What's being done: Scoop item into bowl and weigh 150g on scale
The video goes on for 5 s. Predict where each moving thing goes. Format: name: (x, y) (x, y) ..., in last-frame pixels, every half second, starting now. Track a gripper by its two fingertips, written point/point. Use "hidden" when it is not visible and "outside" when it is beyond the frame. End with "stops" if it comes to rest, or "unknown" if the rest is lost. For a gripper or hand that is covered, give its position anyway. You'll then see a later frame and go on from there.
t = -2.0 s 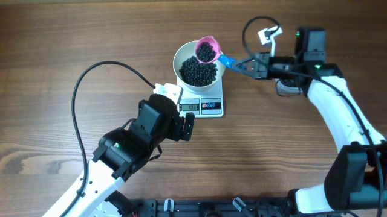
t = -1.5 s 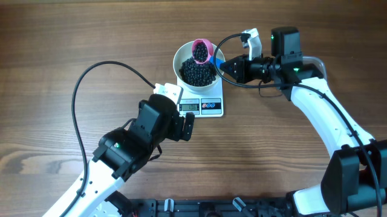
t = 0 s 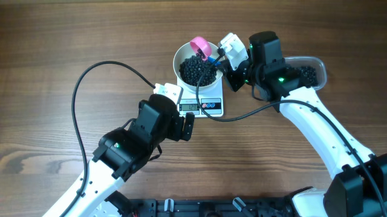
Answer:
pink scoop with blue handle: (205, 51) (210, 38) (221, 34) (246, 50) (271, 66) (290, 77) (292, 77) (300, 72) (307, 64) (266, 49) (232, 47)
robot's right gripper: (219, 65)/(221, 64) (218, 62)/(219, 61) (259, 38)/(261, 37) (314, 80)/(316, 80) (301, 83)/(303, 83) (294, 90)/(296, 90) (297, 88)/(298, 88) (309, 86)/(310, 86) (321, 79)/(321, 80) (290, 66)/(290, 66) (233, 57)/(234, 57)

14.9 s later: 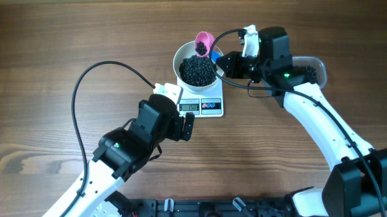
pink scoop with blue handle: (208, 48) (272, 32) (302, 57) (303, 77) (305, 81) stops
robot's right gripper: (218, 61)/(220, 61) (277, 43)/(278, 44) (313, 72)/(314, 73) (309, 85)/(311, 88) (310, 94)/(326, 116) (319, 83)/(341, 102) (301, 105)/(331, 110) (306, 112)/(337, 120) (298, 109)/(336, 105) (282, 118)/(319, 108) (273, 114)/(308, 105)

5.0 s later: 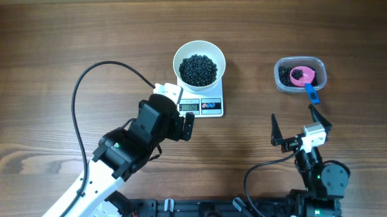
robot's left gripper: (160, 104)/(191, 114) (160, 104)/(191, 114) (160, 104)/(191, 114) (160, 104)/(191, 114) (160, 104)/(191, 114) (160, 104)/(191, 114) (160, 104)/(191, 114) (160, 104)/(191, 114) (159, 106)/(190, 116) (151, 88)/(184, 94) (93, 88)/(127, 80)

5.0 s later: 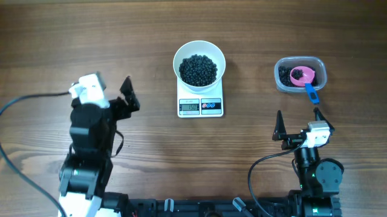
robot's left gripper: (93, 88)/(127, 80) (90, 110)/(122, 105) (87, 111)/(119, 106) (91, 111)/(122, 107) (100, 115)/(132, 115) (97, 117)/(129, 114) stops

